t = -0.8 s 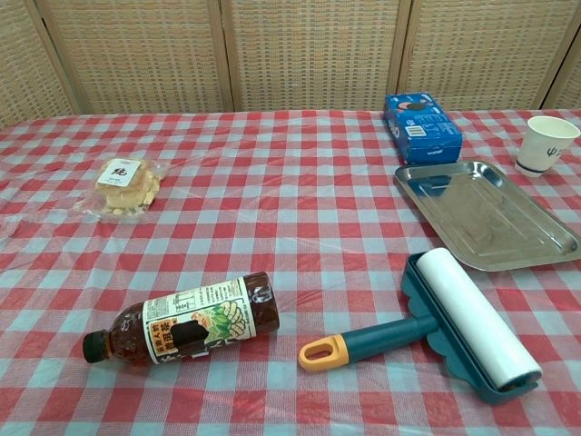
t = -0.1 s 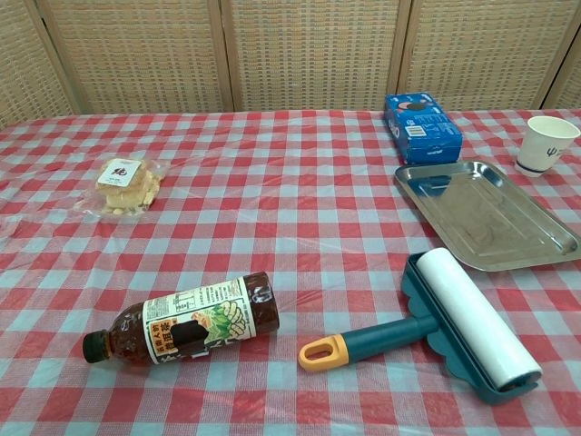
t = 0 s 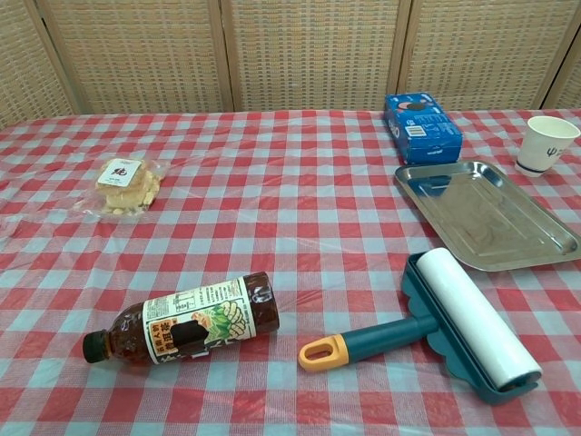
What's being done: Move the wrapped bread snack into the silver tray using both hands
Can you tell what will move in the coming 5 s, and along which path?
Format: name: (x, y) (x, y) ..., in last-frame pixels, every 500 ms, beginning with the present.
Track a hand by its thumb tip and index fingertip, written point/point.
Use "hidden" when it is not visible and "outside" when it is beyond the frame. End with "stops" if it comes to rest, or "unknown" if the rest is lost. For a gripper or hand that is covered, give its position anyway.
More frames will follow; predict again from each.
wrapped bread snack: (126, 186) (126, 186) (126, 186) (126, 186) (125, 184) (146, 156) (251, 131) (313, 168) (362, 197) stops
left robot hand: outside outside (37, 178)/(72, 104) (69, 197)/(104, 133) (97, 200)/(128, 156) (121, 169)/(147, 127) (224, 144)/(251, 100) (269, 163)/(293, 109) (282, 165)/(304, 99) (135, 136)/(156, 54) (15, 152)/(34, 57)

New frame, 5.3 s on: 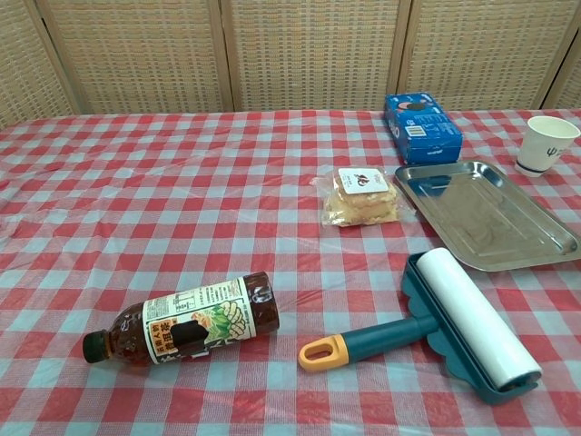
wrapped bread snack: (362, 197) (362, 197) (362, 197) (362, 197) (370, 185) (382, 165) (444, 154) (484, 137) (515, 160) (506, 181) (502, 193)
silver tray: (487, 213) (487, 213) (487, 213) (487, 213) (487, 213) (487, 213) (517, 212) stops
right robot hand: outside (455, 183)/(408, 84) (365, 209)/(322, 131) (358, 224)/(326, 168) (371, 210)/(346, 164) (386, 179)/(365, 133) (447, 163)/(431, 115) (486, 148)/(475, 98) (520, 169)/(508, 120) (532, 175)/(515, 116) (546, 158)/(530, 80)

